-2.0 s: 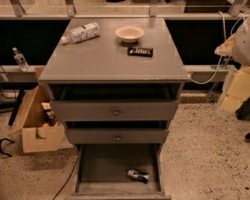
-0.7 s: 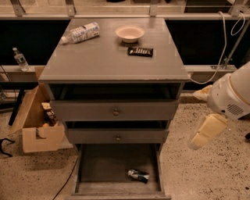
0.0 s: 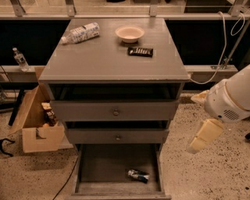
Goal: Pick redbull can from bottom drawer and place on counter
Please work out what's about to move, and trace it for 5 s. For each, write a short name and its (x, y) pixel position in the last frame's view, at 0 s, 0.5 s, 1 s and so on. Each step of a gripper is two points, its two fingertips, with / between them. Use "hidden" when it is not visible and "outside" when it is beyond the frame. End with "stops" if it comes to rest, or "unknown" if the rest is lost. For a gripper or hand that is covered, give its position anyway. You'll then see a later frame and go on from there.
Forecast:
robot gripper: (189, 151)/(191, 99) (182, 167)/(183, 118) (172, 176)/(177, 130) (163, 179)/(169, 137) (162, 179)/(169, 139) (155, 180)/(164, 145) (148, 180)/(159, 152) (148, 181)/(158, 152) (147, 183)/(155, 153) (146, 185)/(152, 155) (145, 186)/(148, 157)

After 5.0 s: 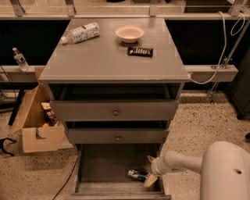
silver and blue Red Bull can: (138, 176) (138, 176) (138, 176) (138, 176) (139, 175) (141, 173) (145, 168) (149, 166) (148, 168) (152, 164) (160, 158)
robot gripper: (145, 186)/(148, 157) (144, 187)/(147, 159) (142, 189)/(145, 160) (141, 188)/(144, 163) (141, 183)/(143, 166) (143, 179)/(144, 167) (148, 175)/(149, 162) (154, 173)/(152, 160) (152, 175)/(151, 162) (156, 172)/(155, 158) (165, 166)/(163, 151)

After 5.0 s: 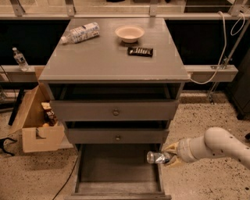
silver and blue Red Bull can: (160, 158) (159, 148) (159, 138) (159, 130) (161, 122) (165, 100) (161, 69) (157, 66) (143, 56) (130, 46) (123, 41)
robot gripper: (165, 166)/(163, 151) (166, 156)/(163, 141) (166, 147)/(163, 131) (167, 138)/(163, 122) (168, 130)/(164, 114) (173, 108)/(169, 91) (171, 77)/(166, 61) (166, 73)/(162, 57) (152, 64)/(149, 48) (138, 55)/(136, 39) (130, 52)/(129, 36)

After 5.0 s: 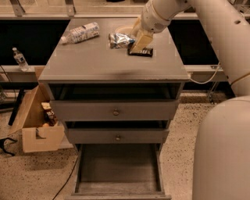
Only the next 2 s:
silver and blue Red Bull can: (123, 41) (118, 45) (108, 51) (105, 52) (106, 59)
robot gripper: (130, 52)/(129, 36) (126, 55)/(124, 39) (116, 59)/(115, 43) (115, 60)/(113, 40) (119, 67)/(116, 33)

